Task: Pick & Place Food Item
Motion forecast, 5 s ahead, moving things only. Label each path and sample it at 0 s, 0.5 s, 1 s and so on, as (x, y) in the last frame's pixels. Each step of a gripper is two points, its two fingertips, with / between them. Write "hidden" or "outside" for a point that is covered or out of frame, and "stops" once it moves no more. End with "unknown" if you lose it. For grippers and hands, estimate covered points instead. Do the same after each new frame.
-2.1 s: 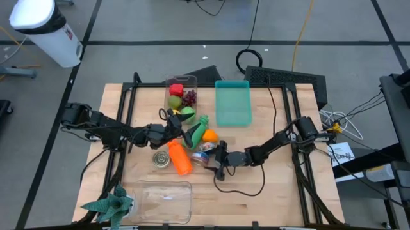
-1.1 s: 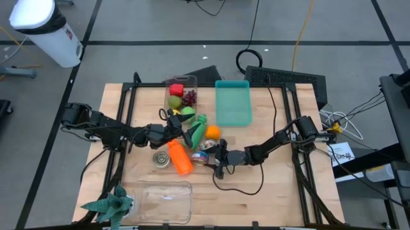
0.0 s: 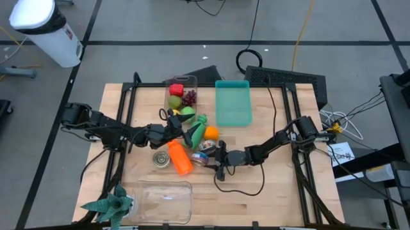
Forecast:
blue-labeled tin can: (199, 159) (201, 157) (209, 148) (219, 138) (229, 120) (232, 98) (230, 93) (227, 96) stops
robot's right gripper: (204, 165)/(205, 157) (205, 164)/(206, 156) (212, 155)/(213, 146) (225, 147)/(227, 139) (232, 127)/(235, 121) (238, 99)/(242, 97) (230, 95)/(234, 95) (227, 97)/(232, 98) (224, 97)/(229, 95) (223, 97)/(229, 90) (220, 99)/(225, 93)

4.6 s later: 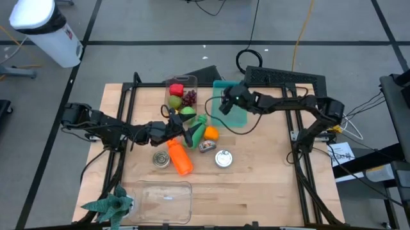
blue-labeled tin can: (226, 98) (227, 99) (227, 98) (227, 97) (227, 97) (226, 100) (222, 109) (222, 106) (222, 105) (220, 114) (225, 113)
robot's right gripper: (222, 96)/(227, 90) (222, 97)/(227, 91) (230, 98)/(235, 93) (223, 101)/(229, 96) (225, 98)/(234, 92) (223, 102)/(228, 99) (219, 110)/(223, 107) (222, 107)/(228, 102) (222, 110)/(226, 104) (220, 117)/(224, 115) (223, 119)/(230, 116)

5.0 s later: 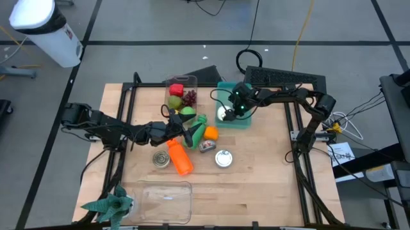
robot's left gripper: (197, 115)/(202, 123) (197, 115)/(202, 123) (197, 115)/(202, 123) (197, 115)/(202, 123) (200, 119)/(203, 128) (201, 124)/(205, 133) (207, 123)/(211, 131) (213, 129)/(216, 140) (210, 123)/(216, 134) (211, 124)/(216, 136) (212, 128)/(215, 139)
robot's right gripper: (223, 119)/(230, 116) (224, 119)/(233, 114) (235, 112)/(244, 103) (242, 146)/(243, 131) (245, 144)/(248, 131) (246, 129)/(253, 117) (245, 131)/(252, 119) stops

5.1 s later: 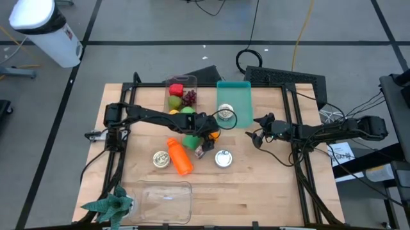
orange fruit: (213, 132) (215, 133) (213, 133) (212, 123) (201, 105) (187, 93) (182, 91) stops
small gray-labeled can: (201, 150) (202, 149) (201, 155) (203, 163) (206, 167) stops
robot's left gripper: (212, 128)/(215, 140) (212, 131)/(214, 143) (212, 133)/(214, 141) (214, 119)/(216, 129) (203, 99)/(208, 108) (179, 85)/(187, 88) (176, 86)/(188, 91) (188, 100)/(197, 109) (188, 122)/(197, 132) (186, 130)/(195, 140) (187, 131)/(194, 140)

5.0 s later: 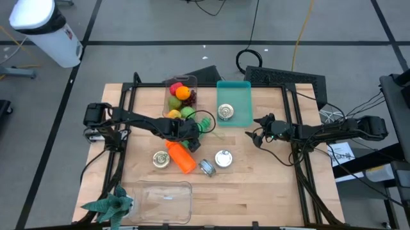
green bottle: (194, 133) (192, 143) (182, 165) (167, 197) (163, 206) (161, 206) (162, 200) (164, 195) stops
orange bottle: (181, 156) (181, 156) (181, 156) (181, 156) (181, 156) (181, 156) (181, 156) (181, 156) (181, 156) (187, 151) (193, 146)
gold-topped tin can: (161, 160) (161, 160) (161, 160) (161, 160) (161, 160) (161, 160) (161, 160) (161, 160) (161, 160) (171, 162) (172, 161)
robot's left gripper: (187, 131)/(194, 140) (190, 127)/(194, 134) (178, 162)/(177, 170) (161, 194)/(161, 202) (157, 198)/(158, 206) (157, 197)/(158, 210) (157, 197)/(158, 210) (162, 184)/(164, 195) (150, 155)/(158, 162) (160, 161)/(167, 166) (173, 148)/(179, 154)

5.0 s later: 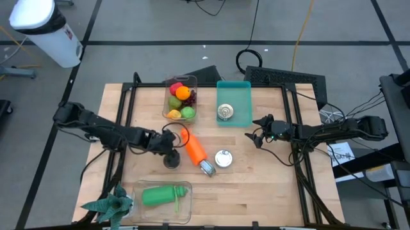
orange bottle: (193, 146) (195, 146) (196, 146) (196, 146) (195, 146) (196, 145) (194, 141) (185, 147) (173, 166) (164, 198) (167, 207)
robot's left gripper: (173, 148)/(179, 154) (189, 143)/(194, 150) (199, 145)/(198, 156) (195, 138)/(193, 150) (196, 139)/(191, 152) (199, 138)/(193, 151) (200, 135)/(196, 147) (192, 131)/(192, 140) (176, 164)/(176, 174) (168, 199)/(168, 210) (170, 198)/(171, 213)

